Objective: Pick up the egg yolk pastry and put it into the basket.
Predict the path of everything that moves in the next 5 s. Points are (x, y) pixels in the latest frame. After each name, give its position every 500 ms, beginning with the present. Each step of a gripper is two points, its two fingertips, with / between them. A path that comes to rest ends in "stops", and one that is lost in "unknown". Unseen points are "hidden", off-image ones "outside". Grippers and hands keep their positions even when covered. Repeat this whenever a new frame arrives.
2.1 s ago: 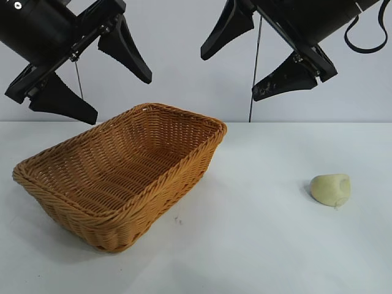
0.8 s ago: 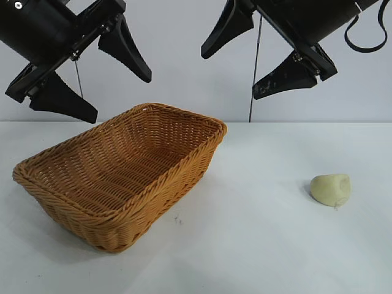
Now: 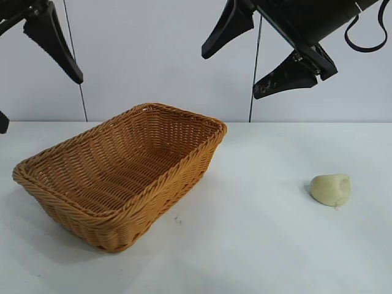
brown wicker basket: (119, 175) (119, 175) (119, 175) (119, 175) (119, 175) (121, 175) (123, 175) (142, 175) (155, 160) (161, 161) (161, 163)
robot's left gripper: (18, 130)/(71, 98) (1, 147)/(57, 117) (21, 192)/(72, 159) (20, 198)/(69, 164) (19, 217)/(67, 182) (35, 238)/(81, 207) (51, 234)/(79, 214) (58, 212)/(68, 206) (69, 172)/(78, 169) (83, 162)/(92, 160) (85, 170)/(92, 168)

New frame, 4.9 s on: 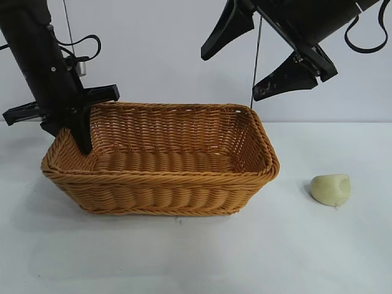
brown wicker basket: (161, 159) (160, 178) stops
robot's left gripper: (86, 161)/(93, 159) (86, 183)/(94, 181) (66, 192)/(104, 186) (63, 114)/(101, 109) (17, 97)/(56, 95) outside/(3, 107) outside outside stops
robot's right gripper: (224, 72)/(257, 94) (224, 72)/(257, 94) (224, 72)/(257, 94) (224, 72)/(257, 94) (224, 73)/(257, 94) (224, 73)/(257, 94) (224, 73)/(257, 94) (224, 73)/(257, 94) (228, 78)/(261, 97) (283, 96)/(320, 105) (342, 106)/(383, 114)

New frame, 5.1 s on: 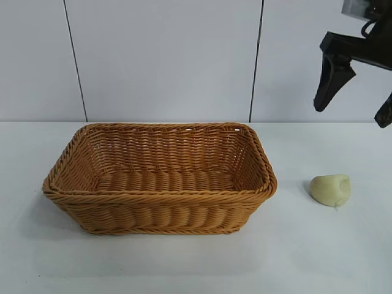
pale yellow egg yolk pastry: (331, 190) (331, 190) (331, 189) (335, 177) (342, 126) (338, 90) (257, 72) (181, 103) (176, 151) (176, 171) (176, 182)
robot's right gripper: (342, 114)/(382, 120) (329, 166)/(366, 170) (331, 193)/(358, 196) (339, 187)/(351, 189) (349, 126)/(362, 128) (348, 90)/(360, 92) (258, 72)/(270, 73) (181, 107)/(193, 108) (177, 173)/(189, 172) (167, 171)/(202, 167) (197, 107)/(233, 99)

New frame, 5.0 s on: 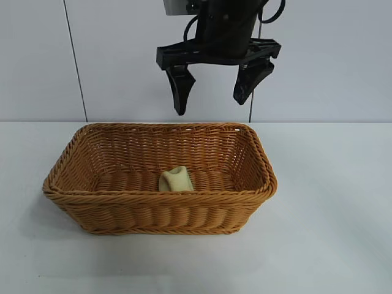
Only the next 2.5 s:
robot's right gripper: (197, 107)/(233, 99) (269, 91)/(306, 86) (362, 91)/outside (366, 92)/outside outside outside

